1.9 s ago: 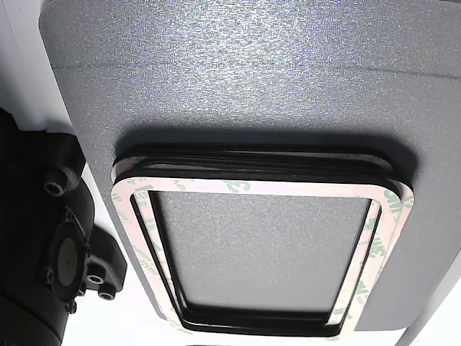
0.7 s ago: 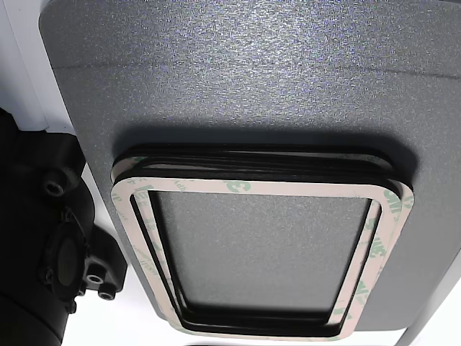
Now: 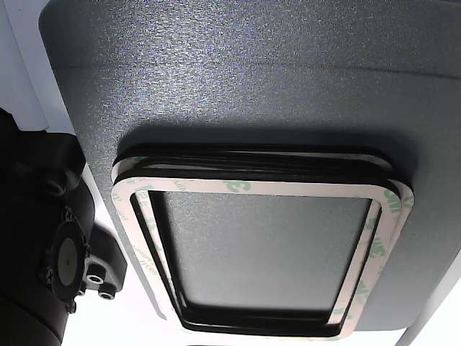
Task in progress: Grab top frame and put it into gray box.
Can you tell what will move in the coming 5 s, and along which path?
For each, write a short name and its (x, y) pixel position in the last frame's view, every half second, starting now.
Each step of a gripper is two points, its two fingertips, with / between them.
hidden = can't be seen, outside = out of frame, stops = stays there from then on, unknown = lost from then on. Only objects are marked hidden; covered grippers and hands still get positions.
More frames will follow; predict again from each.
gripper: outside outside outside (344, 284)/(421, 289) (348, 269)/(410, 273) (352, 253)/(399, 257) (357, 247)/(392, 250) (362, 243)/(387, 246) outside outside outside

